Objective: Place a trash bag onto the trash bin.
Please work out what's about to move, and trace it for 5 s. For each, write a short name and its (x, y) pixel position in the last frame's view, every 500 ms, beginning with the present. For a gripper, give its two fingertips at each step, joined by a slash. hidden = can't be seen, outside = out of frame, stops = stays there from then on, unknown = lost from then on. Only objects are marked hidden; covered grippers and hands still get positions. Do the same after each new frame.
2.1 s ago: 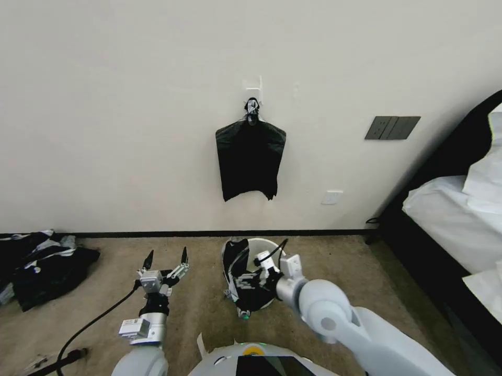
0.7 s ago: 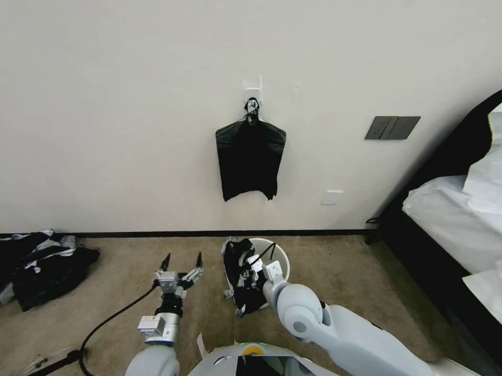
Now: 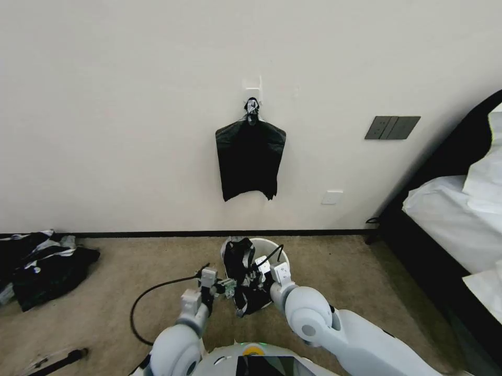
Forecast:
black trash bag: (246, 277) (247, 276) (248, 276) (248, 276) (248, 273) (247, 269) (242, 262) (239, 259) (238, 259) (236, 258) (241, 263)
white round trash bin: (256, 274) (256, 274) (256, 274) (255, 274) (253, 273) (252, 271) (245, 263) (242, 262) (240, 262) (238, 262) (242, 266)
robot's left gripper: (211, 265)/(237, 270) (218, 263)/(241, 264) (222, 271)/(244, 270) (227, 274)/(242, 271) (233, 270)/(235, 270) (229, 267)/(229, 267) (219, 258)/(219, 258) (213, 256)/(214, 256) (210, 253)/(211, 253) (211, 252)/(211, 252) (216, 253)/(216, 253)
robot's right gripper: (249, 269)/(249, 269) (253, 267)/(253, 267) (254, 267)/(254, 267) (254, 268)/(254, 268) (256, 268)/(256, 268) (259, 265)/(259, 265) (271, 253)/(271, 253) (277, 256)/(277, 256) (281, 244)/(270, 249) (266, 227)/(247, 244) (261, 228)/(245, 242)

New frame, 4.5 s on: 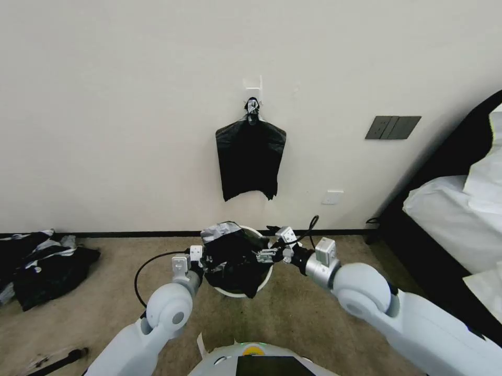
black trash bag: (236, 258) (241, 263) (247, 268) (249, 271) (250, 274) (252, 273) (258, 273) (256, 269) (246, 263) stops
white round trash bin: (238, 262) (242, 266) (246, 271) (249, 275) (252, 284) (255, 287) (257, 285) (255, 280) (245, 271) stops
robot's left gripper: (211, 252)/(211, 252) (216, 253)/(216, 253) (219, 256)/(219, 256) (220, 258)/(220, 258) (224, 265)/(225, 265) (227, 260)/(227, 260) (229, 255)/(229, 255) (227, 255)/(227, 255) (218, 252)/(218, 252) stops
robot's right gripper: (266, 227)/(247, 244) (261, 228)/(245, 242) (254, 240)/(248, 246) (252, 241)/(252, 241) (259, 230)/(259, 230) (272, 236)/(272, 236) (281, 247)/(281, 247) (278, 243)/(276, 246) (288, 226)/(275, 233) (284, 234)/(264, 246) (271, 248)/(253, 267)

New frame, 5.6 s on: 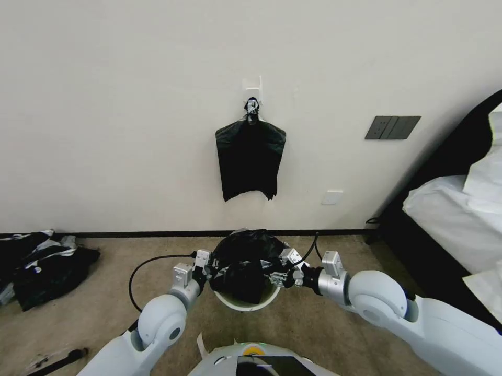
black trash bag: (247, 265) (243, 261) (239, 258) (235, 253) (234, 249) (234, 248) (234, 247) (240, 253) (243, 258) stops
white round trash bin: (246, 272) (243, 268) (239, 264) (235, 258) (233, 253) (234, 252) (234, 250) (240, 256) (243, 261) stops
robot's left gripper: (221, 252)/(221, 252) (220, 251)/(220, 251) (212, 247)/(212, 247) (208, 243)/(208, 243) (209, 239)/(209, 239) (208, 238)/(208, 238) (206, 237)/(206, 237) (216, 240)/(216, 240) stops
robot's right gripper: (267, 260)/(259, 270) (265, 265)/(265, 266) (270, 265)/(270, 266) (272, 267)/(272, 267) (264, 280)/(264, 280) (269, 269)/(264, 275) (268, 252)/(253, 268) (265, 257)/(247, 271) (253, 265)/(242, 276) (249, 271)/(246, 273) (248, 273)/(248, 273)

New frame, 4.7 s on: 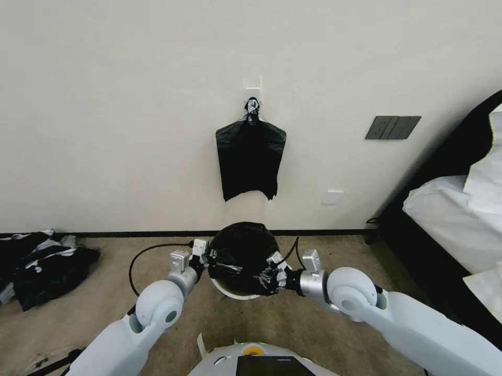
black trash bag: (243, 258) (242, 255) (240, 252) (240, 250) (243, 251) (244, 251) (243, 250) (241, 251) (241, 251) (238, 246) (236, 244)
white round trash bin: (243, 262) (242, 258) (240, 254) (240, 252) (243, 254) (243, 255) (242, 251) (240, 249) (241, 249) (238, 244) (236, 243)
robot's right gripper: (248, 273)/(248, 273) (245, 284)/(245, 284) (240, 283)/(240, 284) (249, 256)/(239, 268) (250, 262)/(237, 276) (243, 267)/(239, 272) (239, 274)/(239, 274) (233, 290)/(233, 290) (227, 284)/(227, 284) (236, 276)/(236, 276) (238, 276)/(238, 276)

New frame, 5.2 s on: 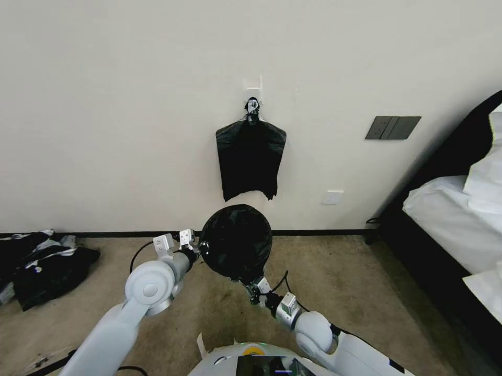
black trash bag: (236, 244) (237, 246) (234, 245) (231, 242) (235, 250) (239, 257) (241, 259) stops
white round trash bin: (236, 243) (237, 244) (234, 243) (231, 241) (235, 249) (239, 255) (241, 258) stops
robot's left gripper: (210, 241)/(210, 241) (210, 242)/(210, 242) (209, 240)/(209, 240) (205, 237)/(205, 237) (210, 245)/(210, 245) (214, 249)/(214, 249) stops
robot's right gripper: (239, 277)/(239, 277) (240, 278)/(240, 279) (244, 278)/(235, 290) (249, 276)/(229, 300) (253, 251)/(241, 257) (241, 252)/(240, 252) (240, 255)/(240, 255) (241, 261)/(241, 261) (235, 257)/(235, 257) stops

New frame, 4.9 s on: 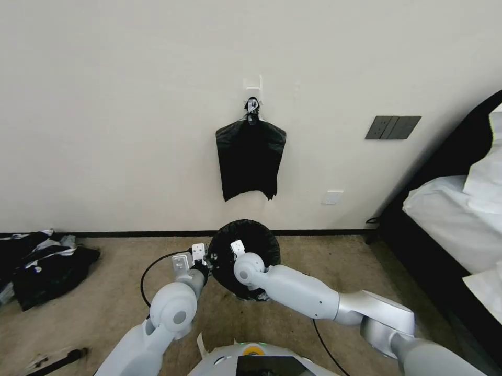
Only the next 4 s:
robot's left gripper: (216, 250)/(216, 250) (216, 251)/(217, 251) (216, 251)/(216, 251) (215, 256)/(215, 256) (216, 261)/(216, 261) (217, 267)/(226, 264) (203, 260)/(225, 256) (170, 234)/(198, 235) (159, 244)/(191, 245)
robot's right gripper: (237, 258)/(236, 258) (237, 258)/(237, 258) (235, 258)/(233, 258) (244, 253)/(231, 260) (261, 239)/(237, 248) (264, 236)/(240, 245) (267, 233)/(243, 240) (311, 229)/(283, 231) (325, 242)/(294, 244)

